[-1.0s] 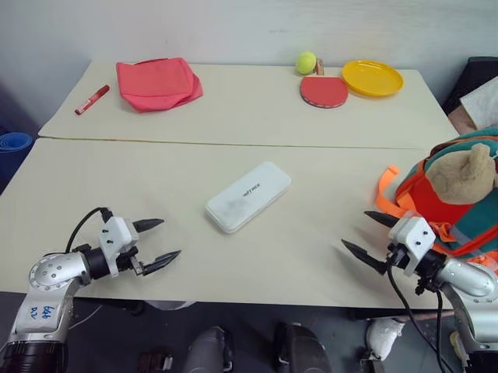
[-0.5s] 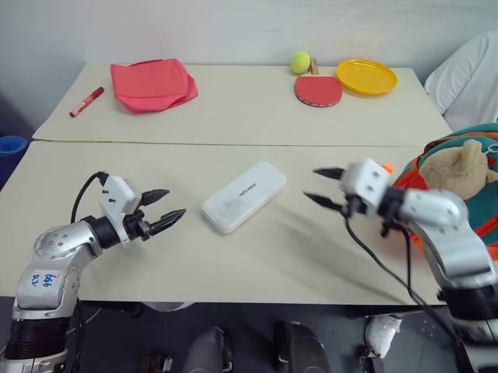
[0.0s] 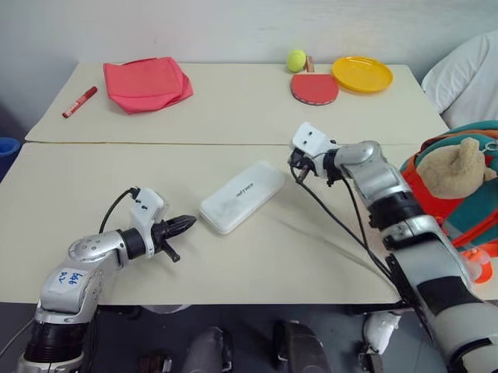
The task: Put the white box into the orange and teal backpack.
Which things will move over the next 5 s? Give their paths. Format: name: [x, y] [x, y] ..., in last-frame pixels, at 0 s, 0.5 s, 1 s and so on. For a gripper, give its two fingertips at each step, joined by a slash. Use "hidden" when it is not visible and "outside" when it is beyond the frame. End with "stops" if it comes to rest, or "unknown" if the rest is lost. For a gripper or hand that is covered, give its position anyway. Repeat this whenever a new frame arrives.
white plastic box: [242, 197] [239, 199] [248, 222] [265, 244] [272, 246] [268, 245] [260, 239] [257, 231] [259, 229] [251, 200] [210, 167]
orange and teal backpack: [458, 190] [456, 189] [459, 191] [460, 193] [464, 198] [466, 200] [467, 201] [466, 201] [461, 196] [451, 190] [377, 175]
beige plush keychain: [451, 169] [450, 168] [454, 170] [455, 172] [462, 176] [465, 178] [466, 180] [465, 179] [453, 169] [426, 145] [295, 154]
left gripper: [196, 218]/[195, 221] [201, 218]/[200, 221] [199, 220]/[198, 222] [204, 237]/[202, 239] [209, 242]/[203, 243] [241, 238]/[230, 239] [249, 239]/[241, 240] [240, 237]/[236, 237] [236, 240]/[232, 233] [228, 214]/[225, 211] [196, 184]/[194, 182]
right gripper: [289, 161]/[288, 162] [278, 173]/[276, 174] [296, 220]/[296, 222] [322, 250]/[322, 253] [331, 251]/[330, 253] [319, 242]/[319, 244] [334, 252]/[328, 259] [403, 274]/[382, 290] [468, 260]/[449, 267] [403, 199]/[397, 201] [289, 210]/[283, 213]

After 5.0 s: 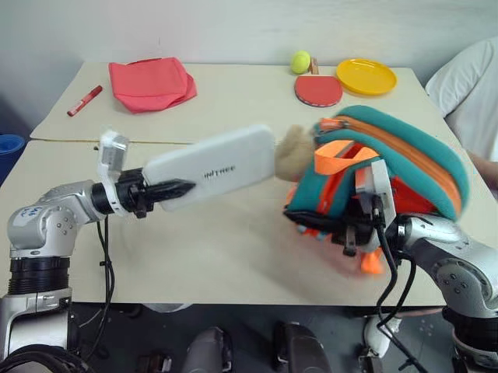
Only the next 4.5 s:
white plastic box: [210, 167] [189, 114] [264, 162] hidden hidden hidden hidden hidden hidden hidden
orange and teal backpack: [377, 175] [352, 198] [363, 200] [365, 200] [367, 200] [364, 200] [365, 198] [366, 198] [353, 193] [357, 188]
beige plush keychain: [295, 154] [295, 194] [319, 205] [317, 202] [315, 200] [314, 203] [316, 200] [306, 171] [239, 162] [251, 192]
left gripper: [196, 184]/[194, 182] [172, 144]/[170, 143] [236, 181]/[233, 175] [288, 181]/[285, 175] [339, 180]/[337, 175] [320, 171]/[316, 207] [310, 170]/[302, 228] [289, 164]/[289, 190] [229, 161]/[229, 170] [242, 189]/[244, 206]
right gripper: [289, 210]/[283, 213] [319, 249]/[314, 253] [349, 249]/[345, 252] [342, 246]/[338, 249] [335, 244]/[331, 247] [336, 241]/[331, 244] [336, 237]/[331, 239] [334, 236]/[330, 239] [340, 229]/[335, 232] [353, 219]/[348, 222]

